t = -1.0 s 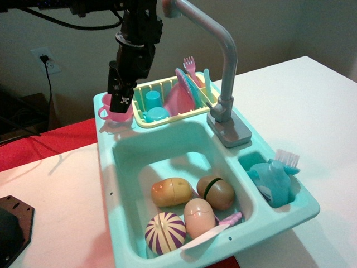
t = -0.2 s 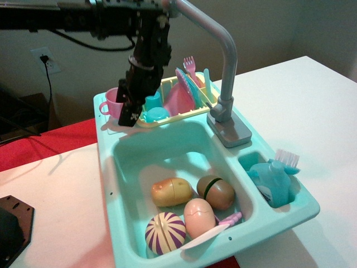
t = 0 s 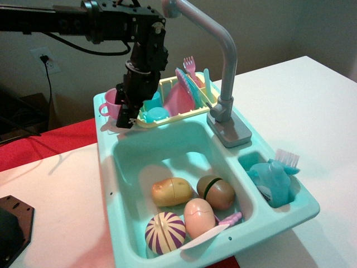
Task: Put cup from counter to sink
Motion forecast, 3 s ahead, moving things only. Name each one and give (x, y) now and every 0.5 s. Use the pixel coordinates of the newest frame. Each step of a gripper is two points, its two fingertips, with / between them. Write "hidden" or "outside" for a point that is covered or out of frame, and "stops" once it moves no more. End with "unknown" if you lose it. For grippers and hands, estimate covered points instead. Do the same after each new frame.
pink cup: (116, 104) (115, 104) (114, 103) (149, 102) (181, 140) (169, 158) (161, 168)
yellow toy potato: (172, 192) (172, 192) (172, 192) (172, 192) (172, 192) (168, 194) (151, 205)
black robot gripper: (123, 127)/(120, 104) (121, 124)/(119, 106) (118, 121)/(118, 109) (154, 122)/(155, 109) (184, 162)/(186, 147) (171, 180)/(174, 164) (161, 189)/(166, 173)

